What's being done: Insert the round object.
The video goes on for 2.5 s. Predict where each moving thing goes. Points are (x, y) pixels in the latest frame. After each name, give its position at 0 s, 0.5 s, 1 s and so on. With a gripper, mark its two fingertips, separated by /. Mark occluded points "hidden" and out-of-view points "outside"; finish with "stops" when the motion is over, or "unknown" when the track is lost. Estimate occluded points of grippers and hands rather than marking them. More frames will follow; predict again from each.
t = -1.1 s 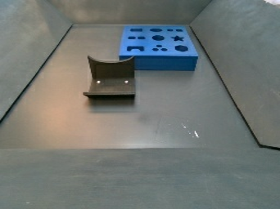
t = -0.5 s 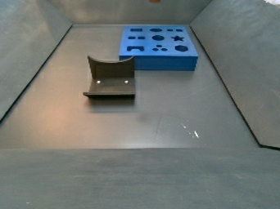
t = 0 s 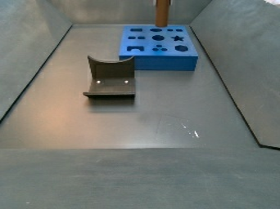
brown cylinder: (162, 10) (162, 20) (160, 23) (159, 25) (159, 29) (158, 33)
robot gripper: (154, 5)/(171, 5) (154, 18)/(170, 17) (153, 21)/(169, 21) (152, 23)/(168, 23) (151, 27)/(167, 28) (151, 32)/(166, 33)

